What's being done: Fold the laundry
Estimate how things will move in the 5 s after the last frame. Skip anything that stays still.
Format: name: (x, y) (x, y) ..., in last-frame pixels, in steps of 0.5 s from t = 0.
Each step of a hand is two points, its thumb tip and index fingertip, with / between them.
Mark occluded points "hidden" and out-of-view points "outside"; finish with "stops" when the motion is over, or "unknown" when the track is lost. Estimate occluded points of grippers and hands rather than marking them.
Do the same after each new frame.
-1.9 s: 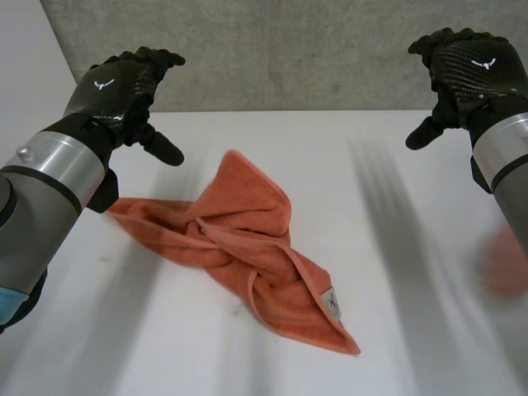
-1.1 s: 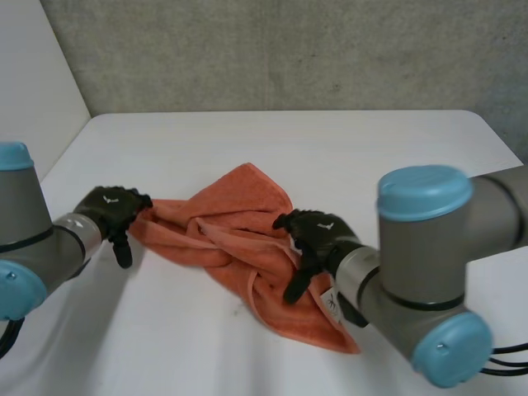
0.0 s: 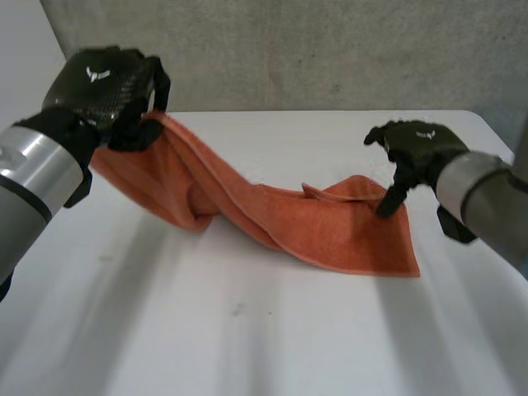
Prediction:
orange towel: (252, 202) (214, 165) (217, 170) (258, 220) (287, 151) (297, 121) (309, 227) (309, 227) (307, 223) (304, 217) (301, 208)
left robot hand: (156, 128)/(160, 107) (185, 29)/(184, 6) (166, 35)/(165, 12) (162, 139)/(164, 121) (146, 129)/(148, 110) (138, 113)/(140, 92) (154, 204)/(158, 185) (151, 201)/(154, 183) (150, 203)/(153, 185) (150, 208)/(154, 190) (148, 218)/(152, 201)
right robot hand: (382, 213)/(367, 141) (334, 264)/(325, 191) (371, 206)/(366, 171) (403, 207)/(393, 186) (431, 141)/(418, 114) (439, 137)/(423, 100) (421, 273)/(398, 225) (413, 319)/(388, 262) (422, 318)/(399, 265) (441, 285)/(424, 245) (473, 243)/(462, 215)

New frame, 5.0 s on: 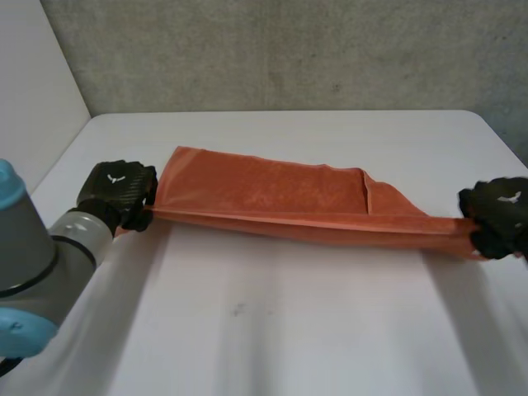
orange towel: (301, 207) (298, 235) (300, 52) (287, 175) (295, 212) (307, 221) (307, 230) (304, 231) stops
left robot hand: (148, 219)/(151, 202) (143, 233)/(155, 211) (104, 67)/(108, 42) (140, 213)/(154, 178) (159, 218)/(177, 184) (172, 184)/(191, 152) (174, 192)/(203, 143) (171, 204)/(193, 150) (188, 229)/(204, 174) (196, 242)/(209, 190) (166, 211)/(177, 165)
right robot hand: (477, 240)/(466, 213) (488, 254)/(461, 226) (519, 81)/(516, 57) (455, 221)/(438, 190) (447, 239)/(430, 207) (454, 220)/(440, 189) (452, 221)/(435, 169) (448, 245)/(428, 188) (445, 253)/(425, 196) (444, 258)/(423, 200) (443, 261)/(422, 203)

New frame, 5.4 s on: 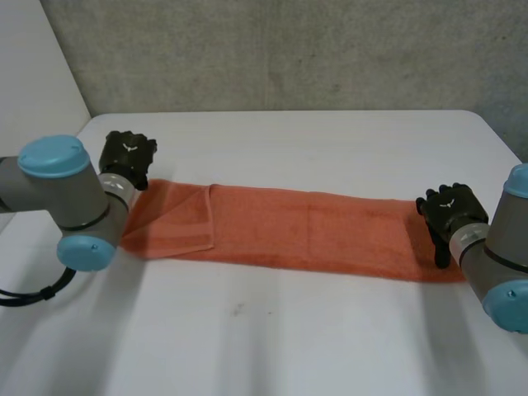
left robot hand: (143, 186)/(153, 146) (185, 238)/(197, 197) (188, 233)/(203, 193) (165, 219)/(177, 179) (197, 242)/(205, 216) (197, 240)/(205, 215) (196, 238)/(205, 213) (152, 207)/(163, 171) (173, 213)/(182, 174) (180, 222)/(187, 184) (179, 224)/(185, 187)

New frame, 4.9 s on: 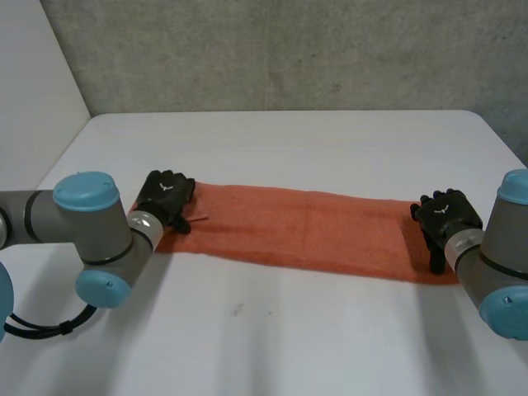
orange towel: (302, 230) (299, 228) (296, 228) (294, 226) (292, 226) (291, 225) (286, 228) (281, 231) (275, 234) stops
left robot hand: (186, 229)/(191, 191) (153, 203)/(161, 167) (135, 201)/(144, 166) (126, 196)/(132, 152) (117, 190)/(127, 139) (128, 188)/(137, 132) (151, 194)/(163, 135) (176, 202)/(191, 140) (200, 210)/(219, 145) (192, 224)/(210, 158) (176, 238)/(192, 173)
right robot hand: (436, 270)/(415, 212) (437, 270)/(416, 211) (438, 268)/(416, 210) (454, 250)/(434, 191) (451, 276)/(430, 213) (465, 271)/(453, 241) (427, 259)/(414, 224) (375, 248)/(357, 197) (322, 237)/(299, 170) (338, 250)/(318, 193) (370, 269)/(356, 229)

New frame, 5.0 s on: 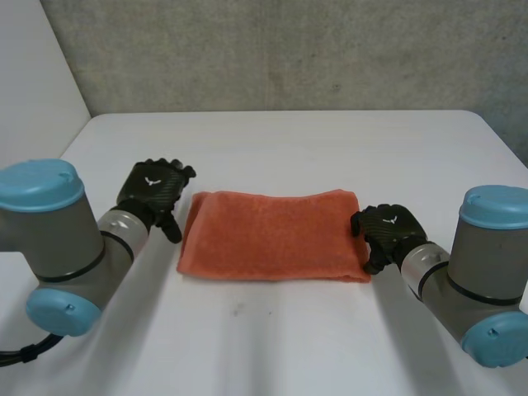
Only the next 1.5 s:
orange towel: (274, 236) (273, 236) (268, 233) (262, 239)
left robot hand: (176, 238)/(192, 173) (175, 237)/(191, 172) (173, 235)/(187, 168) (195, 212)/(208, 140)
right robot hand: (370, 269)/(356, 229) (360, 280)/(347, 242) (313, 243)/(297, 212) (282, 226)/(257, 169)

